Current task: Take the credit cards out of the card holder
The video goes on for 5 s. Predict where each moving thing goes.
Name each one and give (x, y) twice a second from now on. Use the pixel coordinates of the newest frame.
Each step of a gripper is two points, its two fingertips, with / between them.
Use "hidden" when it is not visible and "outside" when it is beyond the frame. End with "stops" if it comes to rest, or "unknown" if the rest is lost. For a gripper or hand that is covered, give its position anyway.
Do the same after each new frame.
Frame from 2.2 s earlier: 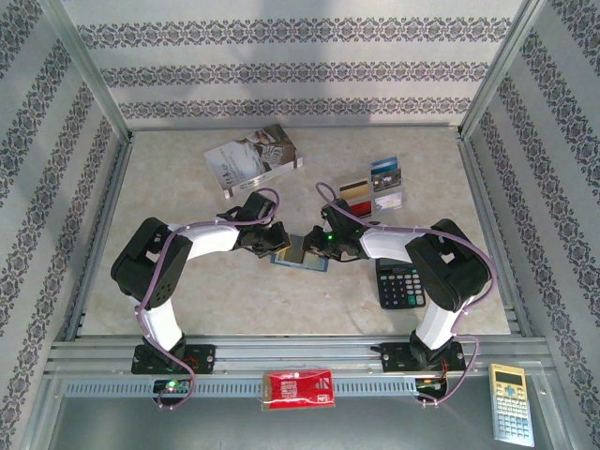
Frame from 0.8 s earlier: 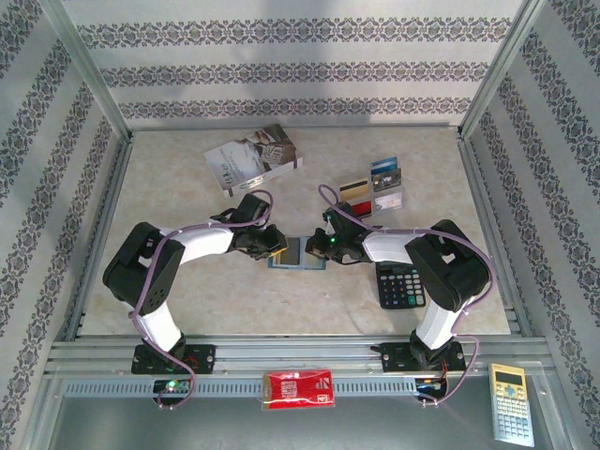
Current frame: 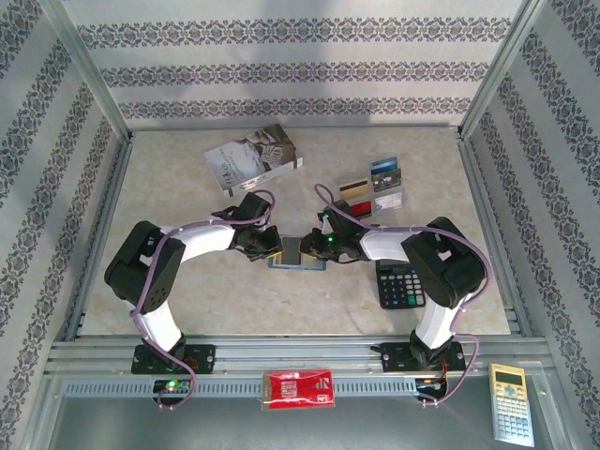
black credit card: (291, 250) (291, 250) (293, 250) (295, 250) (296, 249) (294, 249) (301, 248) (303, 241) (296, 233) (294, 220) (301, 217)
robot's left gripper: (278, 252)/(280, 251) (278, 252)/(279, 251) (277, 252)/(278, 251) (276, 252)/(278, 251) (283, 245)/(285, 244) (283, 249)/(284, 249) (283, 249)/(284, 249) (279, 241)/(287, 238) (278, 234)/(290, 225) (291, 217)/(291, 217) (291, 214)/(291, 214)
robot's right gripper: (301, 250)/(304, 251) (298, 251)/(300, 252) (300, 251)/(300, 251) (305, 249)/(305, 249) (306, 249)/(306, 249) (301, 247)/(304, 249) (310, 248)/(310, 248) (316, 237)/(316, 237) (305, 231)/(305, 231) (301, 221)/(303, 223) (296, 221)/(297, 222)

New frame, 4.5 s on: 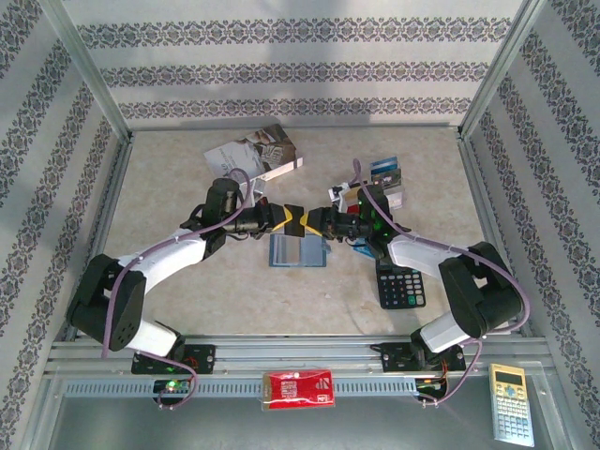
black credit card: (294, 220) (301, 217) (317, 210) (367, 193) hidden hidden hidden hidden hidden hidden hidden
robot's left gripper: (291, 217)/(291, 217) (291, 214)/(291, 214) (256, 225)/(271, 216) (227, 229)/(250, 221) (220, 227)/(247, 220) (219, 230)/(246, 222) (221, 230)/(248, 223) (219, 227)/(246, 219) (220, 227)/(247, 219) (221, 228)/(248, 219) (218, 235)/(246, 225)
robot's right gripper: (301, 221)/(303, 223) (296, 221)/(297, 222) (315, 214)/(315, 214) (367, 192)/(367, 192) (391, 172)/(391, 172) (389, 173)/(389, 173) (387, 176)/(387, 176) (386, 176)/(387, 180) (384, 169)/(388, 176) (383, 164)/(388, 173) (335, 188)/(357, 195)

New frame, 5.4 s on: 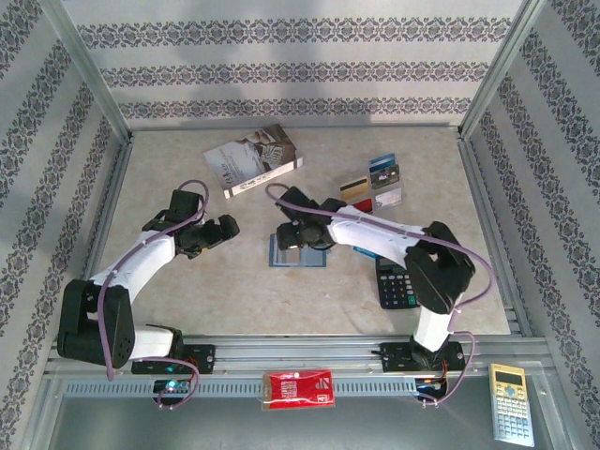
robot's left gripper: (207, 245)/(234, 232) (209, 247)/(236, 233) (214, 247)/(240, 233) (220, 248)/(245, 235) (229, 252)/(254, 240) (230, 250)/(254, 238) (265, 247)/(272, 243) (286, 250)/(286, 250) (285, 252)/(285, 252) (283, 247)/(285, 246) (280, 241)/(282, 240)
robot's right gripper: (287, 240)/(309, 237) (278, 254)/(301, 250) (284, 254)/(304, 252) (284, 252)/(304, 252) (283, 251)/(305, 251) (290, 252)/(305, 250) (296, 250)/(305, 250) (296, 250)/(305, 250) (303, 247)/(316, 247) (330, 229)/(343, 231) (307, 234)/(312, 235)

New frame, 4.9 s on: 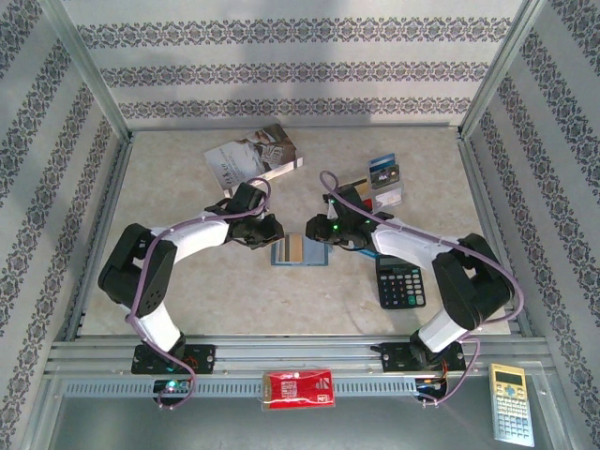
gold credit card: (293, 248) (293, 248) (293, 248) (293, 248) (293, 248) (297, 248) (298, 248) (298, 248) (297, 248) (296, 248) (310, 244)
robot's right gripper: (308, 231)/(315, 233) (303, 244)/(307, 245) (302, 247)/(305, 249) (300, 247)/(303, 248) (300, 247)/(301, 247) (306, 247)/(306, 247) (307, 246)/(307, 246) (306, 247)/(309, 248) (302, 248)/(307, 250) (303, 250)/(303, 250) (316, 242)/(316, 242)

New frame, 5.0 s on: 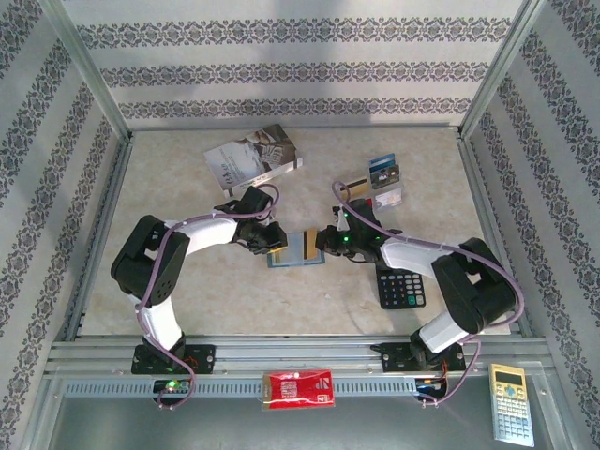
gold credit card: (310, 244) (305, 229) (300, 215) (300, 210) (316, 208) (349, 198) (350, 193) hidden hidden hidden hidden
robot's left gripper: (281, 248)/(285, 246) (286, 230)/(299, 222) (293, 217)/(296, 213) (295, 209)/(295, 209) (274, 219)/(282, 212) (230, 229)/(251, 219) (207, 226)/(235, 216) stops
robot's right gripper: (316, 243)/(316, 243) (312, 228)/(312, 228) (306, 216)/(306, 216) (302, 208)/(304, 211) (316, 208)/(316, 208) (356, 200)/(356, 200) (362, 182)/(362, 182) (362, 182)/(362, 182) (361, 187)/(361, 187) (358, 189)/(358, 190) (355, 185)/(357, 190)

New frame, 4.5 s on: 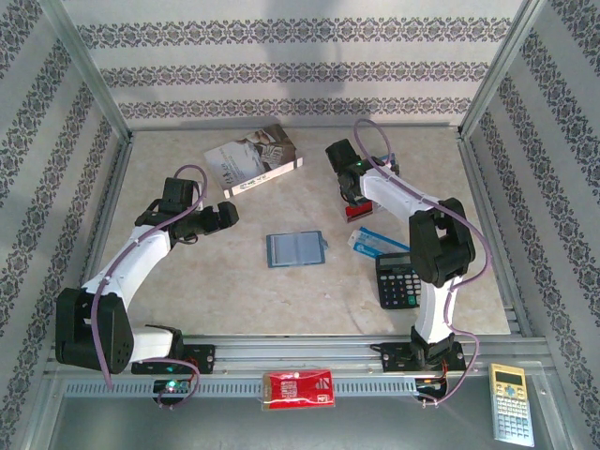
robot's left gripper: (205, 226)/(233, 217) (205, 227)/(233, 217) (205, 227)/(234, 217) (208, 228)/(236, 217) (209, 239)/(236, 226) (200, 243)/(226, 228) (207, 244)/(231, 228) (214, 243)/(236, 228) (218, 243)/(240, 228) (235, 247)/(253, 235) (264, 250)/(270, 246)
robot's right gripper: (358, 189)/(358, 190) (355, 185)/(357, 189) (351, 178)/(353, 182) (352, 175)/(360, 185) (300, 211)/(324, 216) (272, 244)/(297, 241) (275, 249)/(298, 246) (280, 251)/(300, 248) (283, 252)/(303, 249) (289, 250)/(303, 248) (291, 249)/(302, 248)

